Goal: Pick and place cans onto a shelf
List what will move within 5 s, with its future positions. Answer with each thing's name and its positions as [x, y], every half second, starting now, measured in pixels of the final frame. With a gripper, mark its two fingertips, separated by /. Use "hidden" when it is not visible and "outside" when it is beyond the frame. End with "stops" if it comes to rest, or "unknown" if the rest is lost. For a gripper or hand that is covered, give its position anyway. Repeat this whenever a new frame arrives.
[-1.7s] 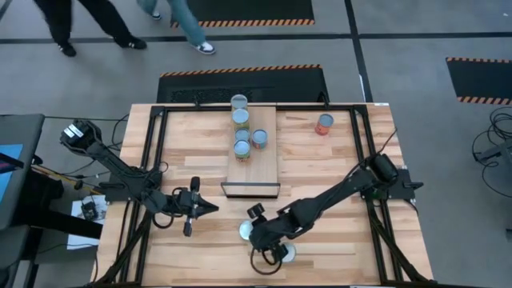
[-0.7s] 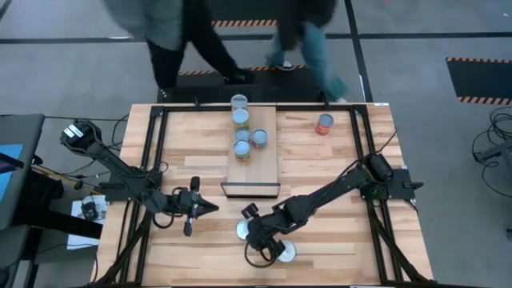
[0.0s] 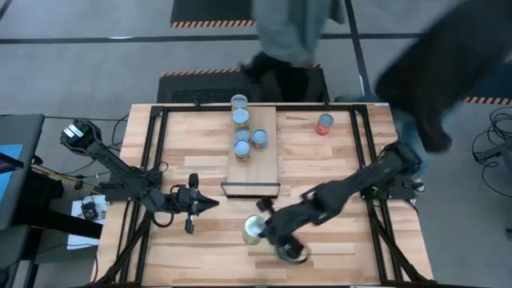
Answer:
green-labelled can: [254, 230] [257, 185] [260, 140] [262, 105] [261, 107] stops
robot's left gripper: [219, 204]/[219, 204] [227, 182]/[227, 182] [221, 149]/[221, 149] [219, 136]/[219, 136] [221, 135]/[221, 136] [221, 136]/[221, 136] [221, 136]/[221, 136] [221, 137]/[221, 137] [222, 138]/[222, 138] [222, 139]/[222, 139] [223, 144]/[223, 145]
robot's right gripper: [260, 237]/[260, 237] [280, 148]/[280, 147] [269, 110]/[269, 109] [262, 109]/[262, 109] [261, 110]/[261, 110] [259, 111]/[259, 111] [259, 112]/[259, 111] [258, 111]/[258, 107] [256, 109]/[255, 105] [270, 138]/[270, 138] [290, 209]/[290, 209]

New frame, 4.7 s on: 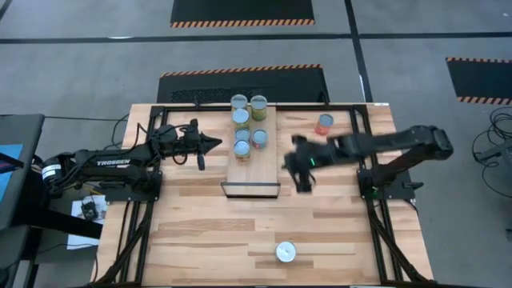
yellow-green labelled can: [286, 251] [284, 254] [282, 256] [280, 258] [286, 236] [292, 213] [290, 161] [280, 123] [270, 120] stops
robot's right gripper: [281, 166]/[281, 166] [294, 231]/[294, 228] [289, 249]/[292, 241] [287, 253]/[289, 246] [285, 241]/[285, 240] [295, 209]/[295, 209] [310, 137]/[310, 137] [286, 113]/[286, 113] [274, 111]/[274, 111] [271, 114]/[272, 113] [279, 111]/[280, 109]

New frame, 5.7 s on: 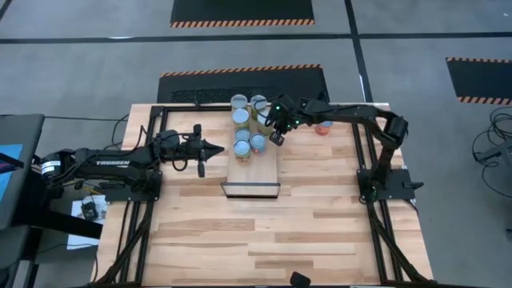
robot's right gripper: [274, 128]/[274, 128] [274, 124]/[274, 124] [269, 125]/[270, 125] [273, 127]/[273, 127] [312, 125]/[313, 125] [320, 126]/[325, 121] [321, 126]/[323, 123] [307, 135]/[308, 134] [274, 161]/[274, 160] [262, 161]/[262, 161] [264, 158]/[264, 158]

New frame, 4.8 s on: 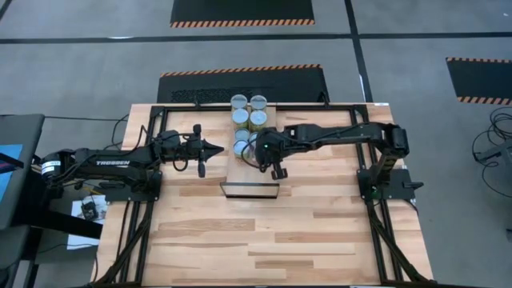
robot's right gripper: [263, 159]/[263, 159] [266, 165]/[266, 164] [266, 161]/[265, 160] [265, 160]/[265, 160] [265, 160]/[264, 159] [265, 160]/[264, 159] [265, 160]/[263, 158] [263, 164]/[261, 162] [262, 160]/[259, 157] [261, 158]/[259, 154] [268, 152]/[264, 144]

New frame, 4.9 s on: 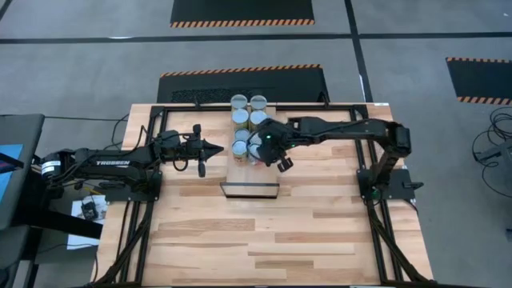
robot's left gripper: [224, 148]/[224, 149] [224, 150]/[224, 150] [222, 153]/[222, 153] [213, 148]/[213, 148] [212, 146]/[212, 146] [207, 149]/[207, 149] [199, 147]/[199, 147] stops
robot's right gripper: [264, 155]/[260, 147] [284, 138]/[284, 137] [295, 134]/[295, 133] [304, 133]/[304, 132] [312, 134]/[312, 133] [313, 133]/[313, 133] [319, 129]/[319, 129] [320, 130]/[320, 130] [320, 129]/[320, 129] [319, 132]/[320, 130] [327, 132]/[327, 131]

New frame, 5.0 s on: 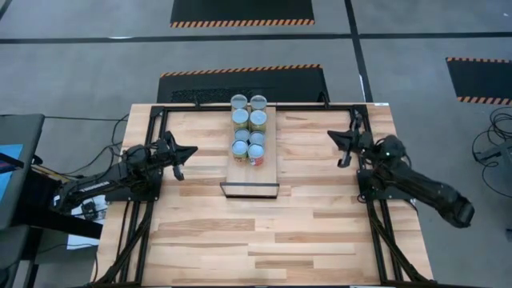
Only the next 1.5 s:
robot's right gripper: [327, 132]/[327, 131] [321, 144]/[321, 142] stops

